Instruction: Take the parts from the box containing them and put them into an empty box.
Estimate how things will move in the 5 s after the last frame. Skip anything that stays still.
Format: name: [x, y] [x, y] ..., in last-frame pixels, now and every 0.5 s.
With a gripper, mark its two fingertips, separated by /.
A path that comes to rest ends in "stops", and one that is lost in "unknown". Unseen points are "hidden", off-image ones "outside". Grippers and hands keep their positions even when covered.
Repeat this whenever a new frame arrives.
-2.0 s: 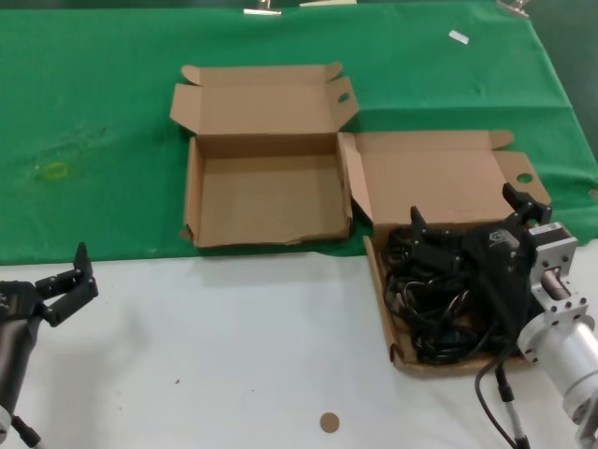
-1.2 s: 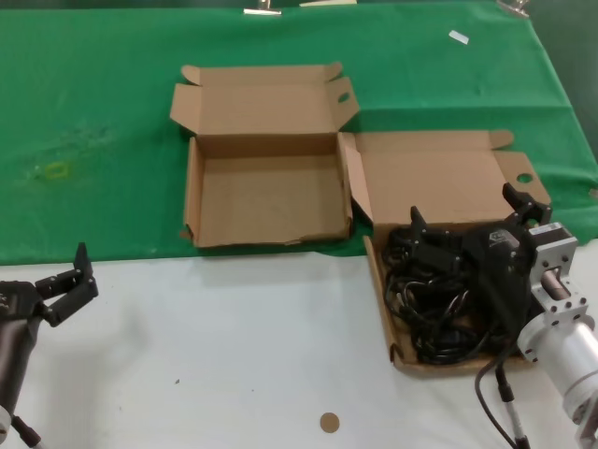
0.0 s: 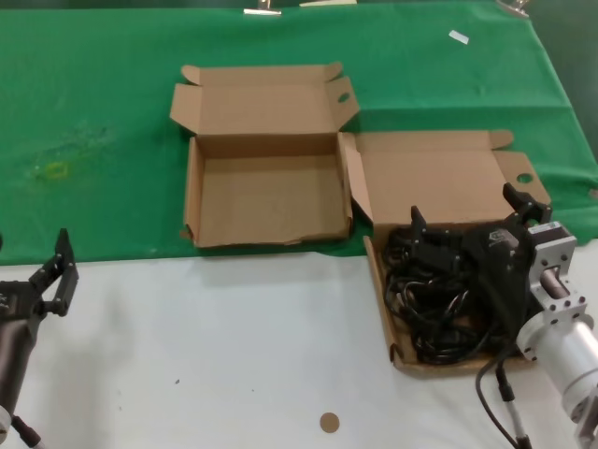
black bundled power cord: [453, 299] [453, 299] [453, 299] [453, 299] [453, 299] [453, 299] [453, 299] [455, 301] [459, 285] [435, 214] [340, 157]
robot's left gripper: outside/[69, 236] [18, 235]/[53, 233] [31, 232]/[41, 232] stops
robot's right gripper: [418, 212]/[507, 190] [418, 213]/[505, 187] [418, 228]/[496, 176] [449, 269]/[499, 188] [498, 322]/[510, 228] [499, 323]/[496, 237] [479, 317]/[475, 258] [474, 319]/[470, 289] [482, 294]/[480, 282] [452, 221]/[451, 213] [353, 162]/[352, 155]

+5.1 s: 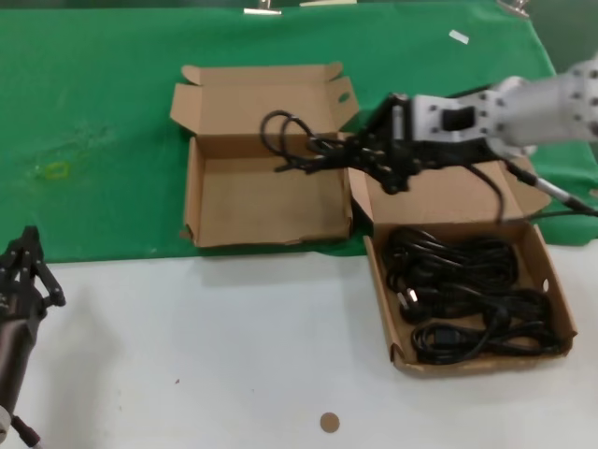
black bundled power cord: [326, 150] [270, 132] [261, 146] [259, 168] stops
robot's left gripper: [33, 232]/[39, 232] [33, 232]/[39, 232] [33, 232]/[39, 232] [33, 232]/[39, 232] [31, 232]/[40, 232] [23, 234]/[48, 232] outside/[68, 236] outside/[79, 240] outside/[85, 244] stops
robot's right gripper: [341, 159]/[341, 151] [281, 141]/[280, 134] [276, 139]/[275, 132] [278, 138]/[278, 120] [275, 152]/[275, 112] [255, 180]/[273, 107] [260, 189]/[304, 114] [296, 192]/[362, 132] [358, 200]/[439, 160] [417, 211]/[505, 188] [418, 211]/[506, 188]

